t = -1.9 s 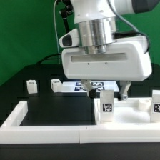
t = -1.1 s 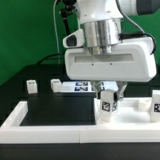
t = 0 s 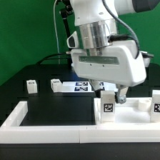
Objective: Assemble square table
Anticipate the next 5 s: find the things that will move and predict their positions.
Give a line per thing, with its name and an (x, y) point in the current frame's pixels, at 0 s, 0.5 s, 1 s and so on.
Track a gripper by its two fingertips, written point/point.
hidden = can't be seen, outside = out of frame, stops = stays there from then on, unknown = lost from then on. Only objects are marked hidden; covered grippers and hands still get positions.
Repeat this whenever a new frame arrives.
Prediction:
gripper: (102, 97)/(118, 101) (94, 100)/(123, 100) (99, 100)/(117, 100) (102, 100)/(112, 102) (107, 98)/(108, 102) (106, 98)/(112, 104) (100, 99)/(121, 104) (96, 101)/(120, 100) (101, 101)/(114, 101) (104, 100)/(110, 103) (108, 99)/(108, 104)

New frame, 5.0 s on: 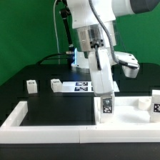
gripper: (108, 99)/(108, 104) (109, 96)/(108, 106) (112, 78)/(110, 85) (112, 79)/(110, 86) (122, 75)/(123, 83) (132, 75)/(133, 83) (124, 84)/(124, 91) (125, 102)/(127, 112) (125, 104)/(126, 110) (126, 105)/(126, 106) (126, 105)/(126, 106)

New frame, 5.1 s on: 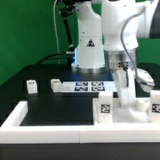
white table leg: (156, 107) (142, 102) (136, 96) (127, 89) (117, 84) (102, 80) hidden hidden (76, 90) (82, 89) (91, 91)
white table leg: (106, 108) (97, 107) (101, 105) (111, 100) (124, 94) (122, 88) (118, 85) (110, 84) hidden hidden hidden
white square tabletop: (128, 115) (112, 112) (105, 109) (101, 107) (102, 104) (96, 101) (88, 101) (84, 101) (100, 108) (109, 109) (118, 112)
gripper: (125, 105)/(125, 106) (96, 104)/(96, 104) (90, 104)/(92, 104) (76, 104)/(78, 104) (71, 106)/(73, 106) (67, 108)/(69, 108) (72, 110)/(73, 109) (80, 112)/(81, 111) (109, 118)/(108, 118) (108, 120)/(108, 119) (134, 118)/(133, 118)

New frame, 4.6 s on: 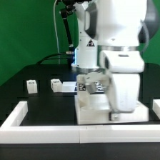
white table leg: (83, 89) (93, 91) (102, 93) stops
white square tabletop: (110, 109) (120, 112) (130, 115) stops
gripper: (115, 118)/(115, 118) (135, 120)/(135, 119) (135, 124)/(134, 121) (137, 129)/(131, 118) (136, 129)/(130, 118) (110, 95)/(108, 87) (106, 94)/(114, 87) (66, 73)/(84, 68) (62, 75)/(83, 70) (53, 81)/(74, 75) (47, 78)/(68, 73)

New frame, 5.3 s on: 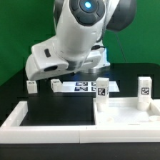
white table leg: (56, 86) (56, 86) (56, 86) (57, 86) (57, 86) (57, 86) (60, 73) (60, 69) (73, 56) (88, 55) (103, 48)
gripper: (49, 79)/(69, 74) (44, 80)/(64, 75) (44, 81)/(63, 77) (48, 85)/(66, 82) (49, 85)/(64, 83) (53, 85)/(61, 84) (54, 72)/(62, 70) (54, 68)/(63, 67) (67, 56)/(76, 54) (79, 55)/(89, 54) (100, 42)/(111, 42)

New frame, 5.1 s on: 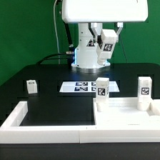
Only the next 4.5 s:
white table leg: (106, 46) (121, 54) (146, 64) (128, 72) (139, 83) (147, 84) (149, 90) (158, 98) (157, 102) (156, 104)
gripper: (100, 42)/(111, 42) (114, 49)/(125, 49) (138, 59)/(150, 59) (118, 66)/(130, 65) (134, 80)/(147, 78) (139, 79)/(151, 77) (142, 87)/(154, 86) (151, 94)/outside (150, 99)/outside (150, 99)/outside

